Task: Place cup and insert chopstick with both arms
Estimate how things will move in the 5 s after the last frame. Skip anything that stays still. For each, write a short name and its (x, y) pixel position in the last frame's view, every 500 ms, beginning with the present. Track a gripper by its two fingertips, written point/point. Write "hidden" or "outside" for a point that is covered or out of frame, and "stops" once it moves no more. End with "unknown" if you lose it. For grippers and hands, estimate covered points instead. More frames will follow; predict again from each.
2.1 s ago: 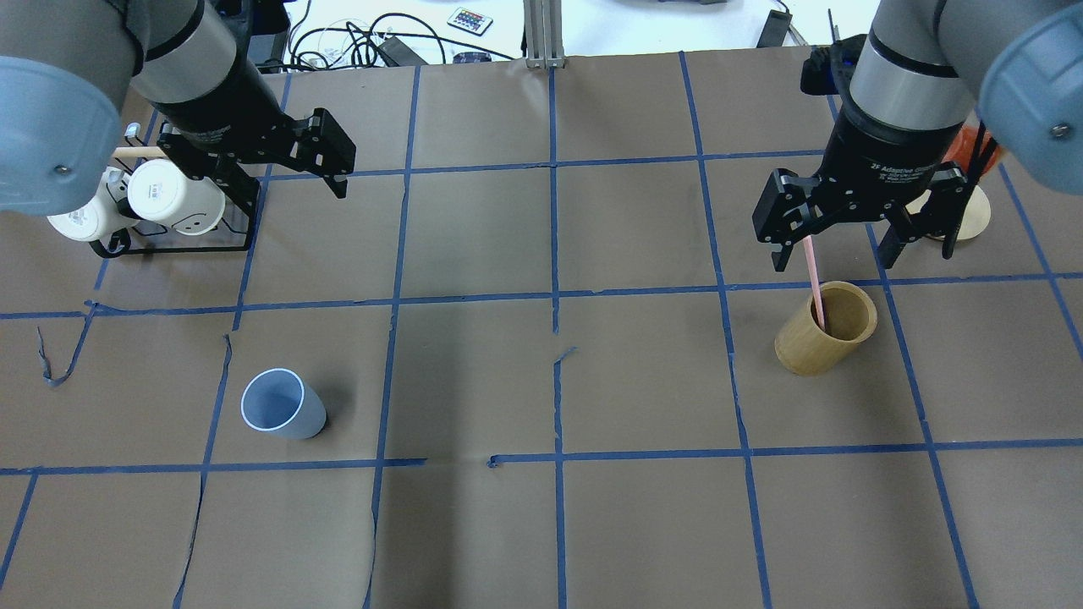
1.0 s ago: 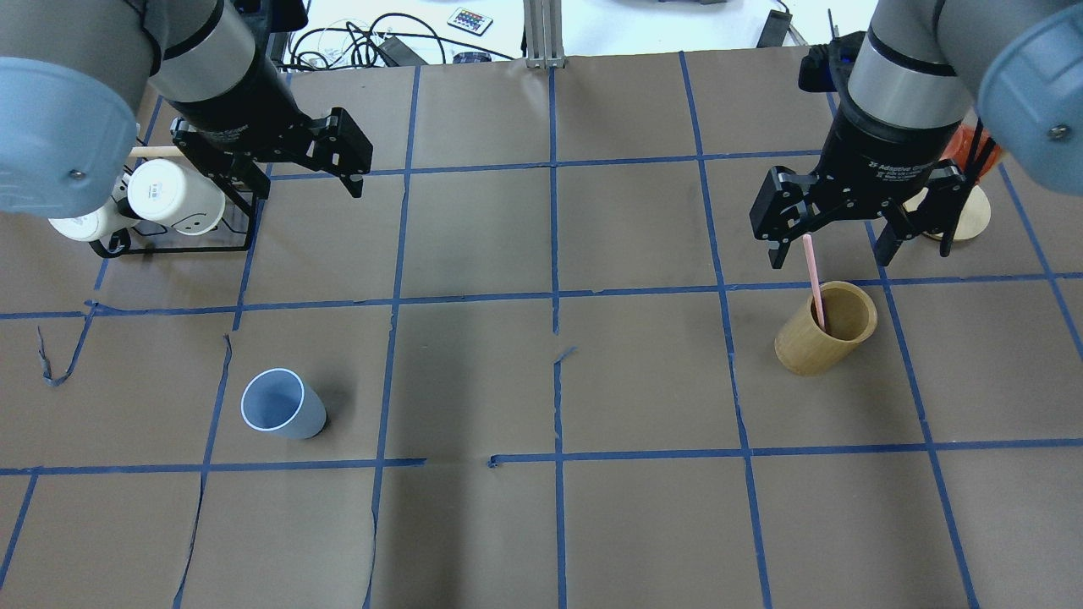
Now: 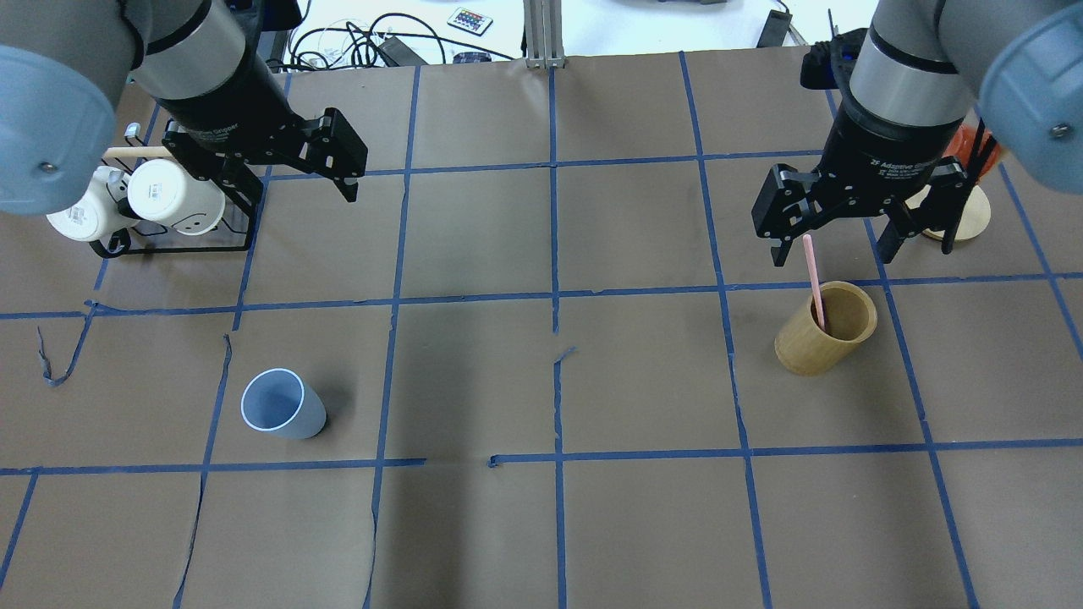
light blue cup: (283, 404) (283, 404) (283, 404) (283, 404) (283, 404) (283, 404) (286, 394) (299, 360) (371, 325) (481, 353) (553, 381)
pink chopstick: (817, 294) (817, 294) (817, 294) (817, 294) (817, 294) (817, 294) (817, 295) (814, 296) (816, 293) (832, 252) (850, 203)
robot's left gripper: (262, 197)/(349, 194) (260, 197)/(346, 193) (213, 268)/(288, 273) (205, 354)/(270, 360) (205, 386)/(262, 388) (225, 405)/(278, 406) (245, 405)/(262, 406) (263, 370)/(266, 370) (369, 335)/(373, 334) (481, 364)/(485, 363) (521, 386)/(525, 386)
robot's right gripper: (780, 258)/(877, 256) (779, 257)/(876, 255) (780, 248)/(876, 246) (784, 229)/(873, 226) (788, 261)/(867, 247) (779, 269)/(854, 255) (788, 258)/(836, 249) (786, 240)/(807, 237) (802, 222)/(806, 221) (819, 169)/(824, 168) (833, 129)/(838, 128)

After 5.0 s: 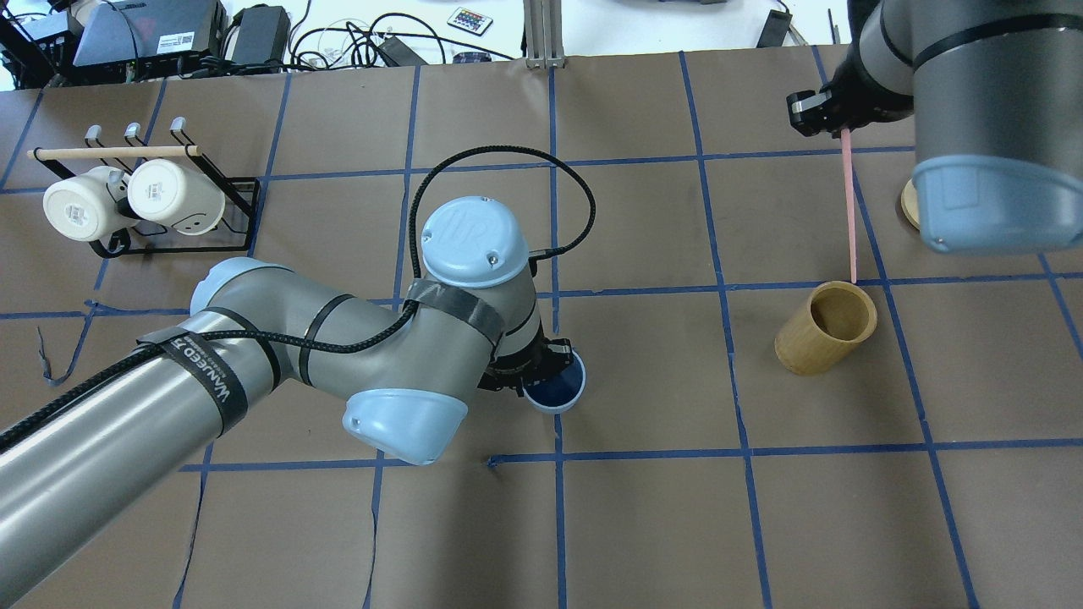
pink chopstick: (850, 203) (852, 170) (822, 168) (777, 174) (681, 200) hidden hidden hidden hidden hidden (531, 342)
robot's left gripper: (521, 386)/(525, 386) (519, 390)/(532, 388) (491, 344)/(542, 335) (335, 230)/(413, 231) (261, 178)/(347, 179) (261, 192)/(349, 187) (250, 192)/(339, 187) (250, 199)/(338, 194) stops
robot's right gripper: (833, 129)/(838, 128) (844, 85)/(849, 84) (824, 78)/(829, 78) (779, 85)/(784, 85) (684, 114)/(689, 115) (567, 159)/(572, 159) (531, 189)/(536, 189) (521, 212)/(526, 212) (524, 230)/(528, 230) (518, 244)/(540, 247) (492, 223)/(571, 234)

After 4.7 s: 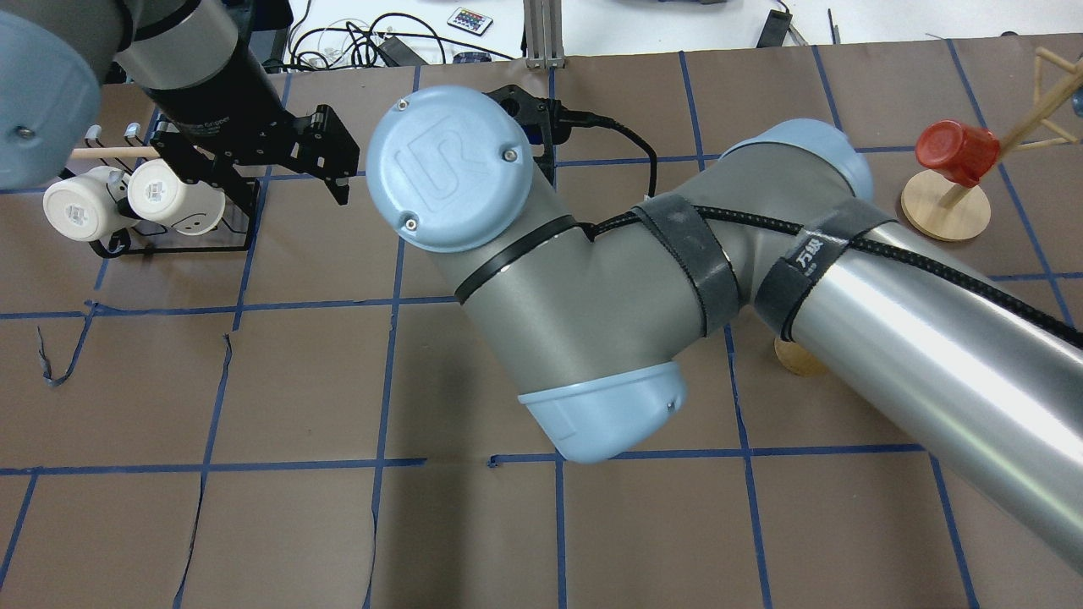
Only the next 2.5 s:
robot's right gripper: (501, 241)/(552, 247) (515, 206)/(600, 217) (620, 182)/(707, 193) (711, 200)/(800, 205) (771, 233)/(862, 228) (797, 233)/(892, 224)

